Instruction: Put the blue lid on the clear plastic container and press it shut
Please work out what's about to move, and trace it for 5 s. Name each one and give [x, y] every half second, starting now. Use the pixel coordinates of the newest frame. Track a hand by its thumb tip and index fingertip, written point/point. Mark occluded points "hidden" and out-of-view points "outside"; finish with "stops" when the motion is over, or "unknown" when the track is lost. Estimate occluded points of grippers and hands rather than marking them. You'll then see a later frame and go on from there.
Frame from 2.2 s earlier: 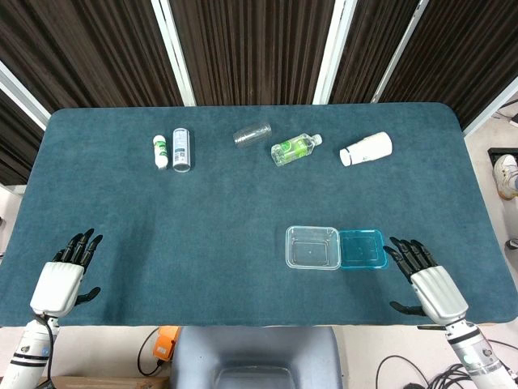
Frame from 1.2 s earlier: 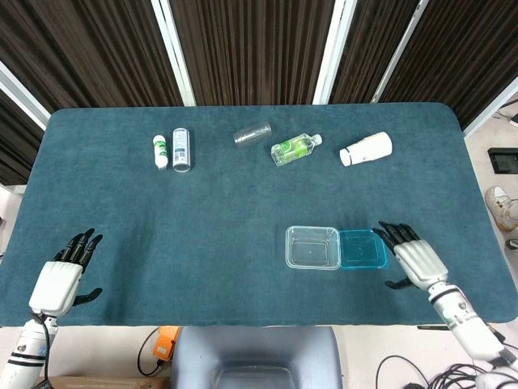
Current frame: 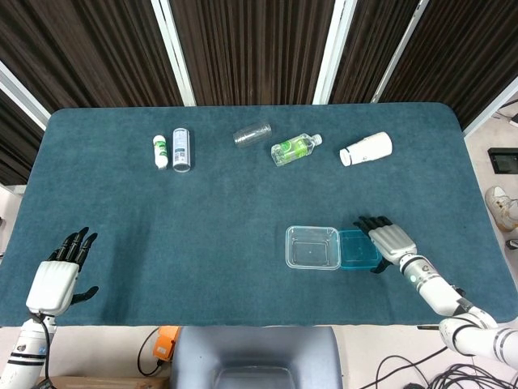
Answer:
blue plastic lid: [361, 249] [361, 248] [362, 247] [367, 245] [360, 247] [331, 249] [313, 248] stops
right robot hand: [372, 271]/[354, 223] [367, 271]/[350, 224] [368, 270]/[353, 224] [372, 269]/[359, 222] [364, 273]/[352, 222] [337, 275]/[323, 224] [318, 273]/[305, 224] [313, 272]/[299, 222] [313, 271]/[300, 220] [316, 271]/[303, 220] [321, 273]/[306, 222]

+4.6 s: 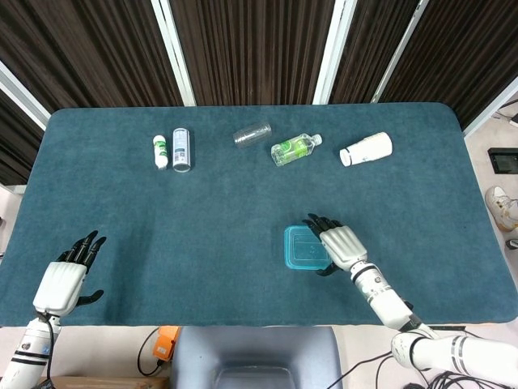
right robot hand: [316, 271]/[303, 220] [322, 273]/[307, 222] [337, 284]/[317, 233] [347, 294]/[321, 245] [349, 296]/[324, 248] [351, 297]/[327, 248] [354, 297]/[329, 247] [355, 297]/[331, 247] stops

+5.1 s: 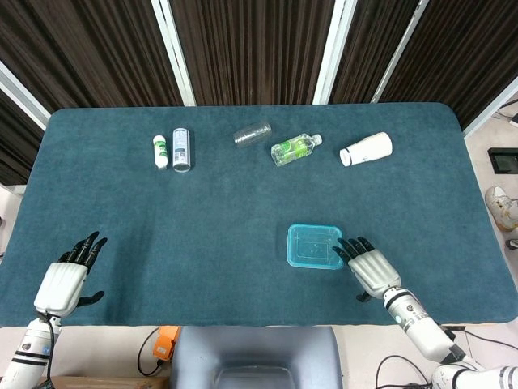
right robot hand: [357, 297]/[333, 247] [346, 289]/[324, 241] [326, 261]/[313, 229] [320, 263]/[305, 227] [320, 262]/[306, 226] [320, 259]/[306, 227] [318, 259]/[304, 222] [329, 284]/[310, 247] [337, 288]/[316, 251] [333, 291]/[312, 256] [330, 293]/[308, 258]

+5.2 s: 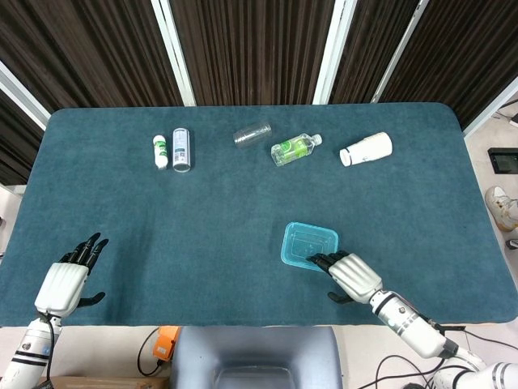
right robot hand: [329, 293]/[307, 259] [327, 292]/[306, 257] [316, 290]/[294, 254] [302, 288]/[279, 253] [300, 288]/[277, 255] [300, 288]/[276, 255] [301, 288]/[278, 255] [302, 282]/[280, 248] [300, 272]/[279, 235] [294, 266]/[273, 230] [293, 254]/[273, 230]

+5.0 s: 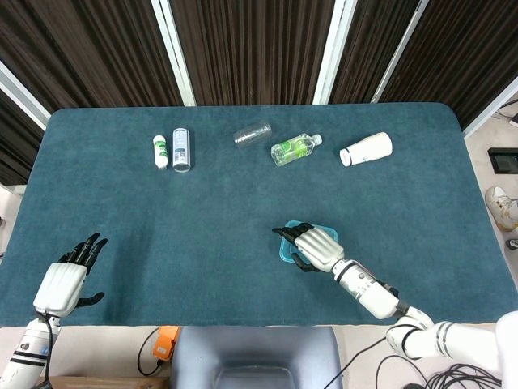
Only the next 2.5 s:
right robot hand: [293, 254]/[273, 230] [294, 251]/[274, 229] [295, 253]/[275, 229] [298, 251]/[277, 228] [315, 252]/[296, 224] [375, 269]/[370, 225]

